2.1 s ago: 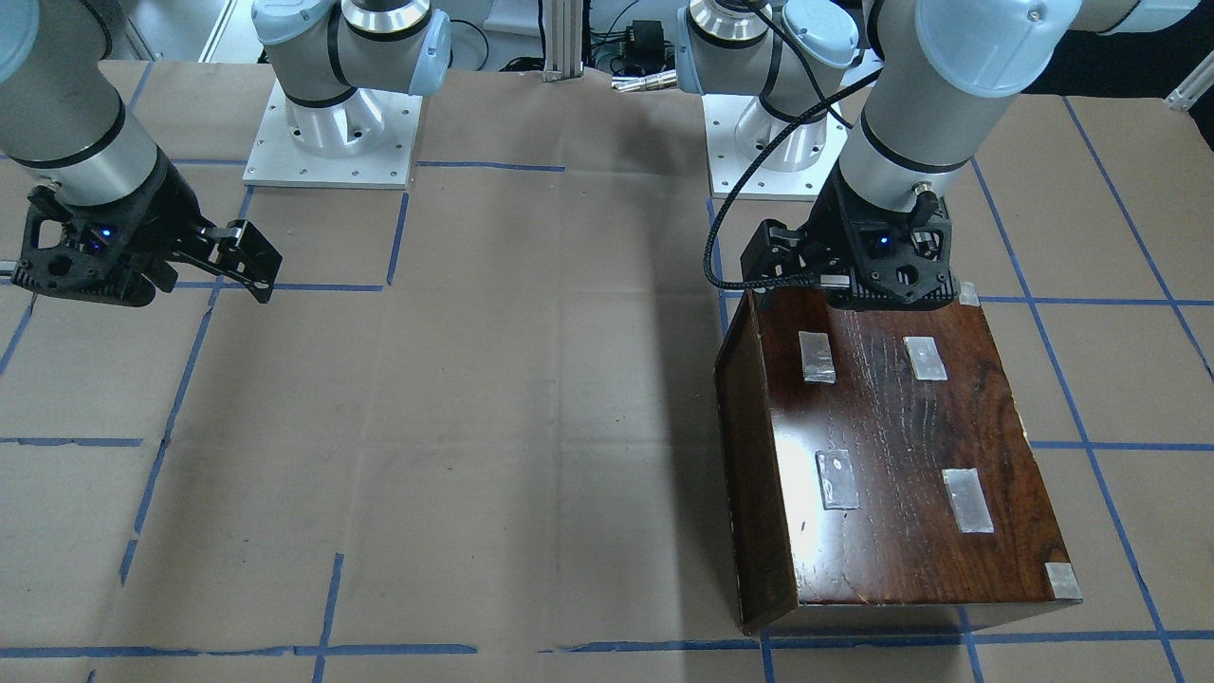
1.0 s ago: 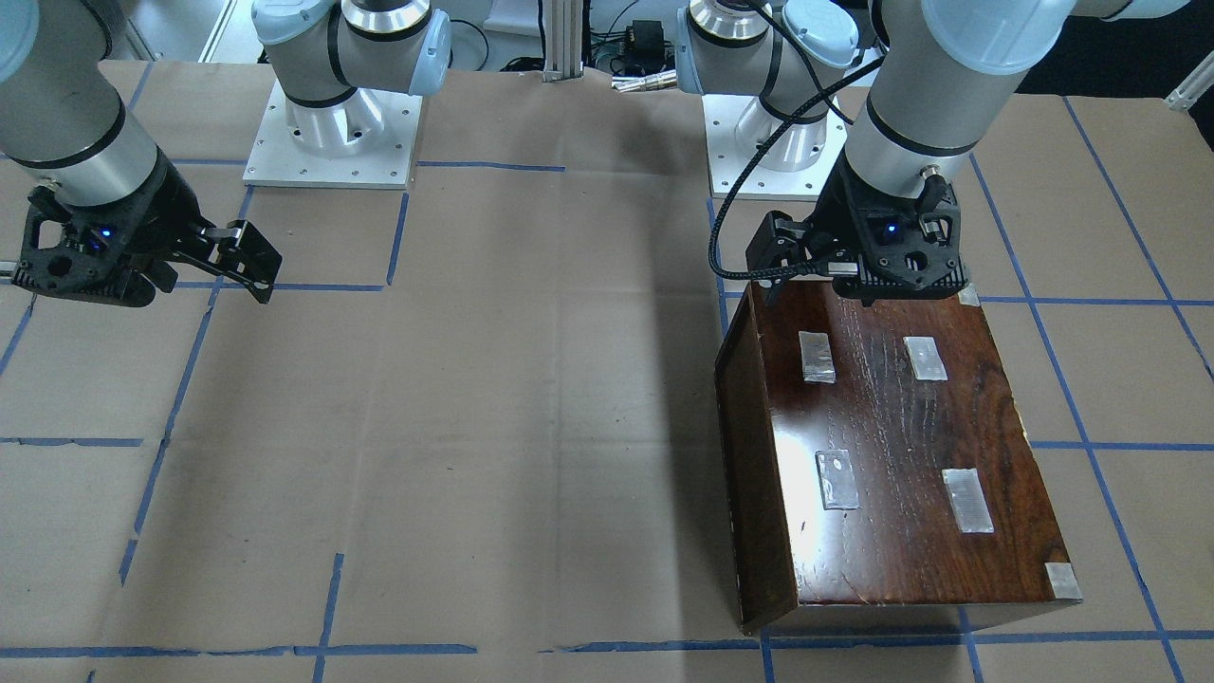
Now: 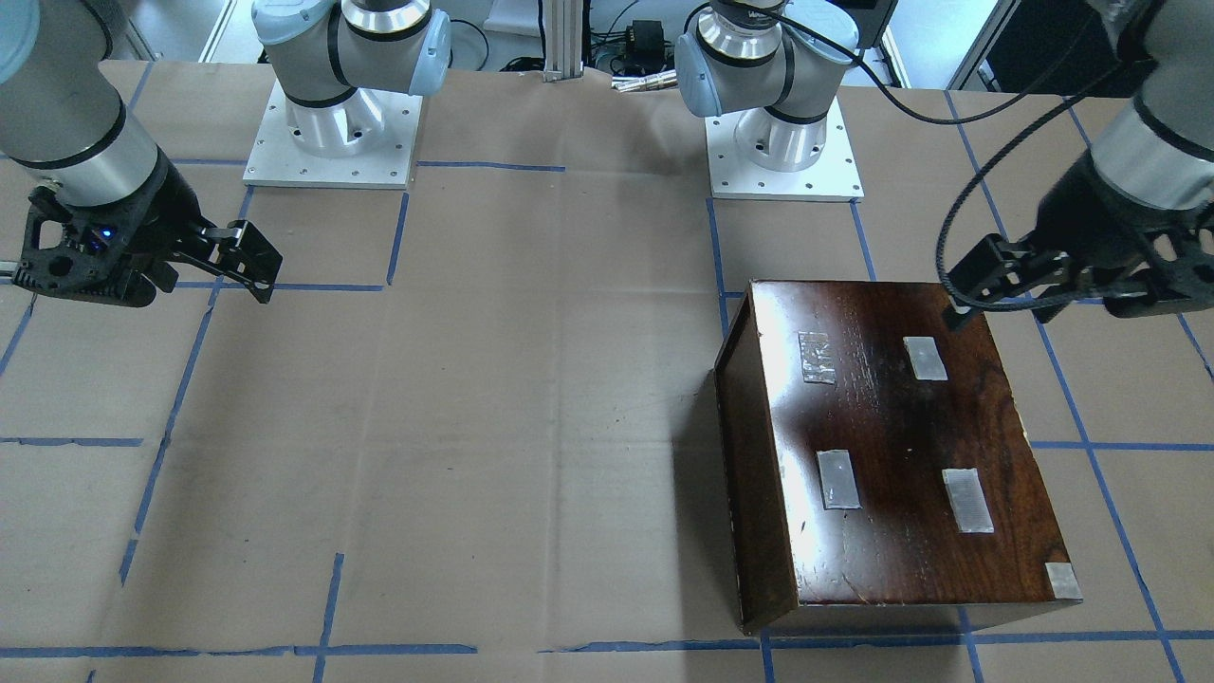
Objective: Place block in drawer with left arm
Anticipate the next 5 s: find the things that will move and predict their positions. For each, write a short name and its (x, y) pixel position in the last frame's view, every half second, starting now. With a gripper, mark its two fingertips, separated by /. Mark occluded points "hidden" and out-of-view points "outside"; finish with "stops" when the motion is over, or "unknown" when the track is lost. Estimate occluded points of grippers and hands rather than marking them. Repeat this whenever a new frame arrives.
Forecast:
robot's left gripper: (1026, 317)/(945, 324) (1128, 328)/(1056, 327) (1138, 354)/(1071, 341) (1127, 374)/(1069, 362) (1111, 402)/(1058, 396) (1091, 425)/(1039, 418) (1075, 437)/(1025, 429) (1065, 453)/(1014, 443) (1061, 460)/(1010, 452) stops

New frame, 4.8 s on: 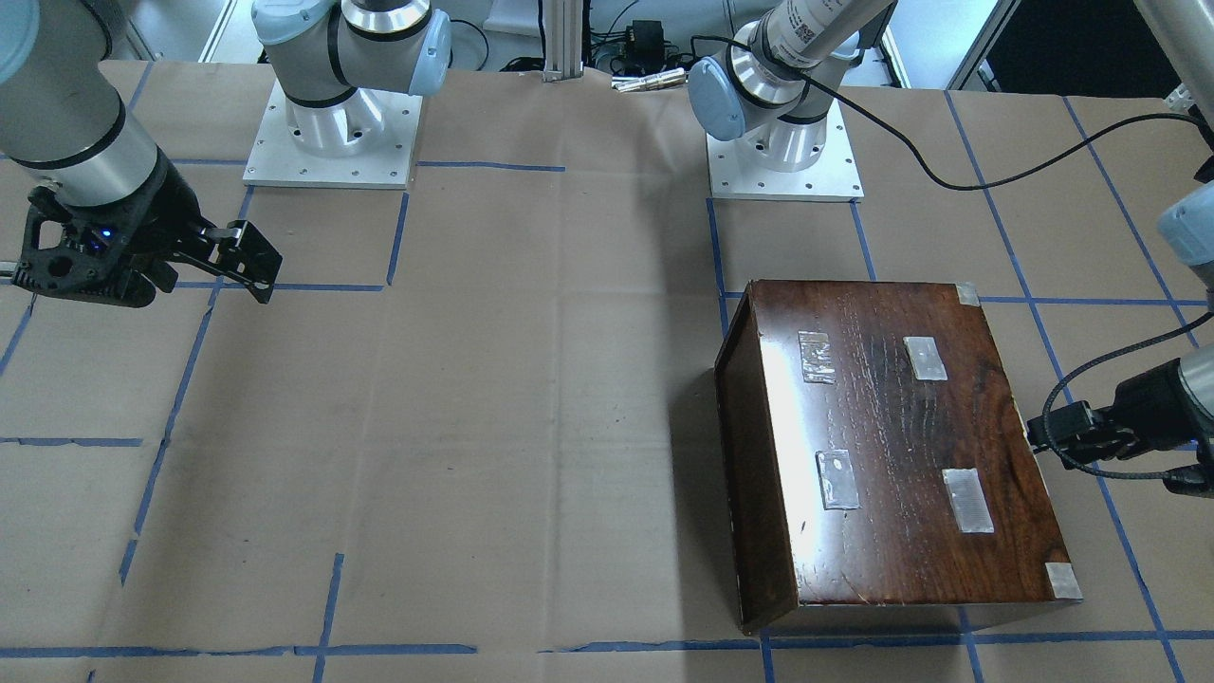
light wooden drawer: hidden hidden (952, 453) (966, 453) (992, 453) (1004, 453) (1018, 453) (1034, 453) stops
robot's left gripper: (1059, 462)/(1009, 454) (1069, 460)/(1018, 450) (1095, 454)/(1043, 445) (1115, 448)/(1060, 439) (1140, 441)/(1086, 434) (1168, 444)/(1110, 437) (1177, 440)/(1118, 434) (1202, 429)/(1143, 426) outside/(1198, 429) outside outside

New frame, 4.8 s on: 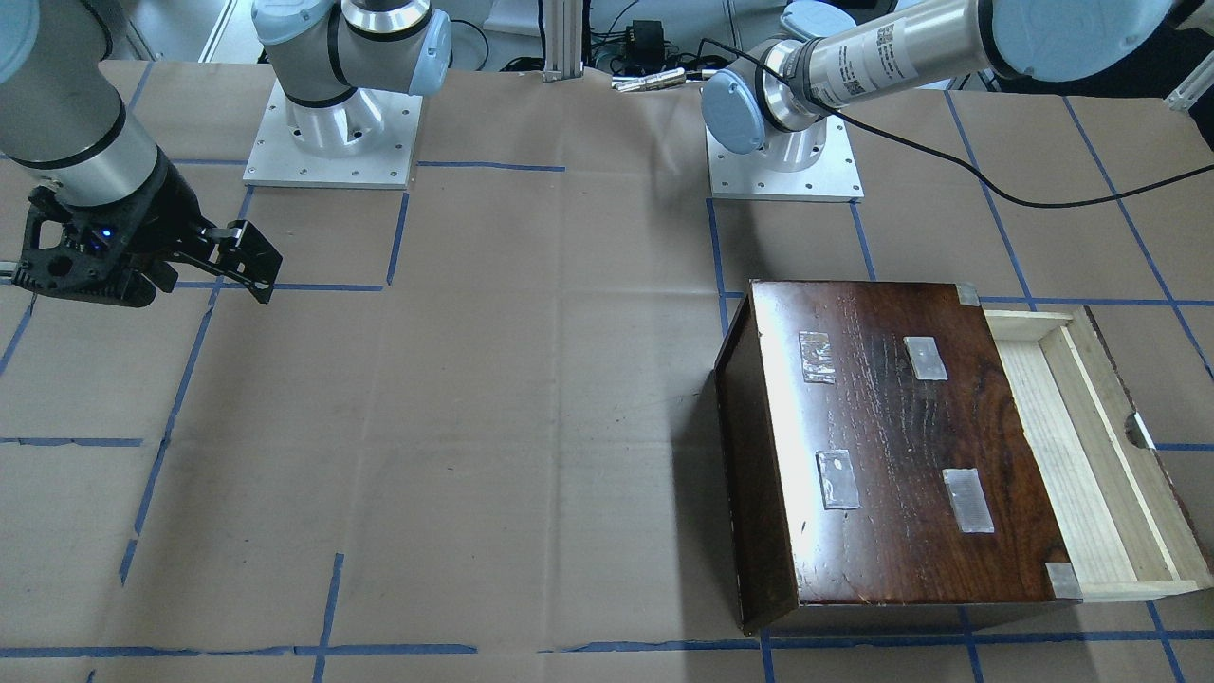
robot's left gripper: outside outside outside outside outside outside outside outside outside outside outside/(1190, 360)

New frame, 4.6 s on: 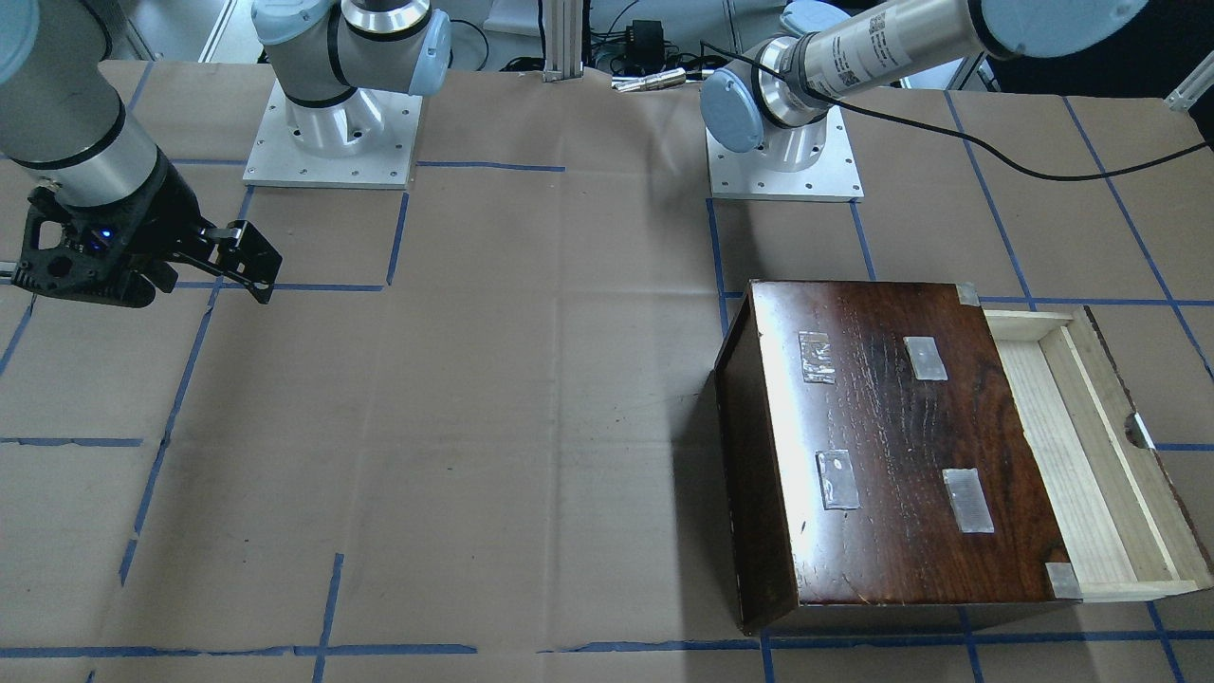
yellow block: hidden hidden hidden (1083, 375) (1069, 397) (1059, 408) (1054, 412) stops
robot's left gripper: outside (1212, 360)/(1173, 357) (1125, 361)/(1081, 360) (1094, 375)/(1050, 373) (1075, 397)/(1033, 394) (1078, 422)/(1028, 419) (1131, 413)/(1053, 409) (1122, 359)/(1042, 362) (1006, 324)/(924, 333) (882, 304)/(798, 313) (851, 281)/(766, 283)

